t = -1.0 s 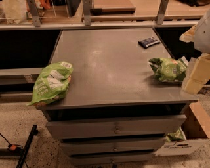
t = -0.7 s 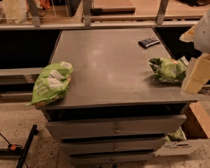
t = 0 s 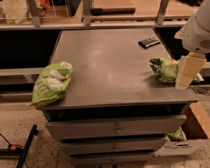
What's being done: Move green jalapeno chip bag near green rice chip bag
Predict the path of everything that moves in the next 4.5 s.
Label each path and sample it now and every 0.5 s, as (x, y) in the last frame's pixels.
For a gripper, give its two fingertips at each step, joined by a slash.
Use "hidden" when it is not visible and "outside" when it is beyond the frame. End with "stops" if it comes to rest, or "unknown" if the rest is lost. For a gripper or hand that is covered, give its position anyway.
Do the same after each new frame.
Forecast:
dark green jalapeno chip bag: (175, 70) (175, 70) (175, 70) (175, 69) (165, 65) (147, 64) (119, 67) (102, 66) (96, 66) (95, 77)
robot gripper: (180, 88)/(175, 37) (176, 84)/(170, 41) (173, 82)/(168, 52) (167, 77)/(165, 62) (159, 72)/(157, 61) (144, 70)/(141, 59) (117, 73)/(113, 62) (101, 72)/(97, 60) (96, 72)/(92, 60) (102, 80)/(85, 49)

